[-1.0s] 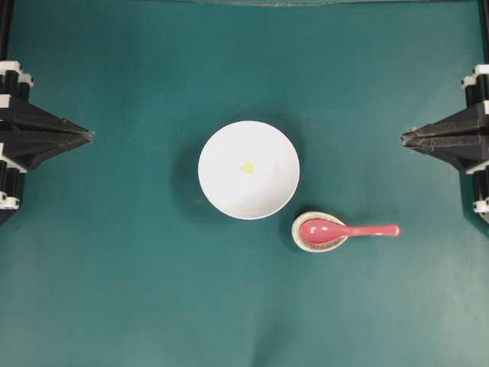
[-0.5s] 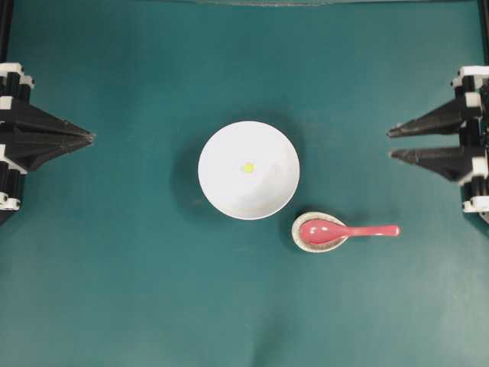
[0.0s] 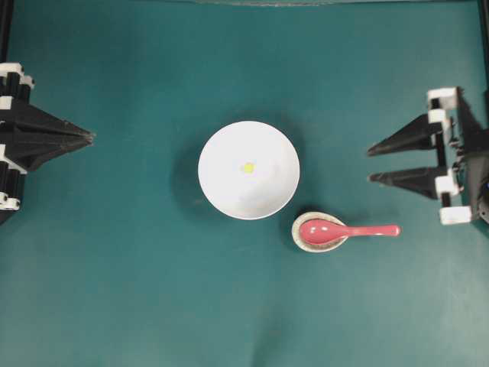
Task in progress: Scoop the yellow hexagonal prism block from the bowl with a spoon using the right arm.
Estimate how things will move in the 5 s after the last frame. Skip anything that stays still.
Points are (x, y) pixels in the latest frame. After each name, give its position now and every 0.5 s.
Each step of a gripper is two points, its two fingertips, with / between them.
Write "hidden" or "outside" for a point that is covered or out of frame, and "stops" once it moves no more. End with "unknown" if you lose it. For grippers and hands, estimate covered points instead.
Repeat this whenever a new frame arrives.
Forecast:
red spoon: (346, 231) (346, 231) (346, 231) (346, 231) (346, 231) (346, 231) (345, 232) (339, 218) (325, 198) (312, 171) (301, 161)
robot's right gripper: (375, 189)/(371, 141) (357, 221)/(352, 178) (354, 239)/(349, 198) (358, 248)/(354, 209) (360, 249)/(356, 211) (359, 246)/(357, 214) (359, 243)/(356, 217) (356, 232)/(354, 205) (338, 205)/(340, 179) (326, 176)/(331, 152) (308, 170)/(314, 146)

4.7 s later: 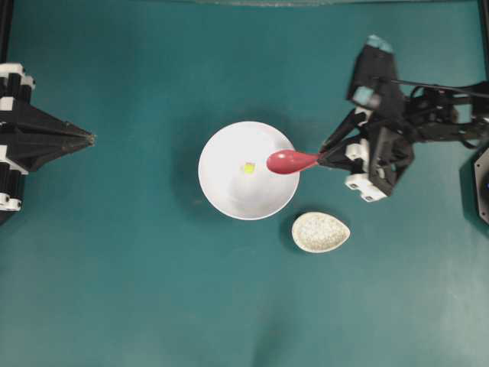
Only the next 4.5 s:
red spoon: (307, 160) (297, 162) (288, 164) (274, 166) (260, 162) (250, 164) (242, 158) (232, 148) (249, 139) (280, 131)
yellow hexagonal block: (248, 167) (248, 167) (247, 167) (236, 167) (218, 167) (208, 167) (207, 160) (198, 149) (216, 139) (252, 131)
robot's right gripper: (319, 167)/(325, 143) (299, 170)/(305, 146) (291, 173)/(297, 149) (276, 170)/(283, 147) (262, 168)/(268, 144) (250, 169)/(256, 144) (244, 164)/(251, 139) (238, 157)/(244, 130) (268, 148)/(273, 119) (299, 144)/(302, 114)

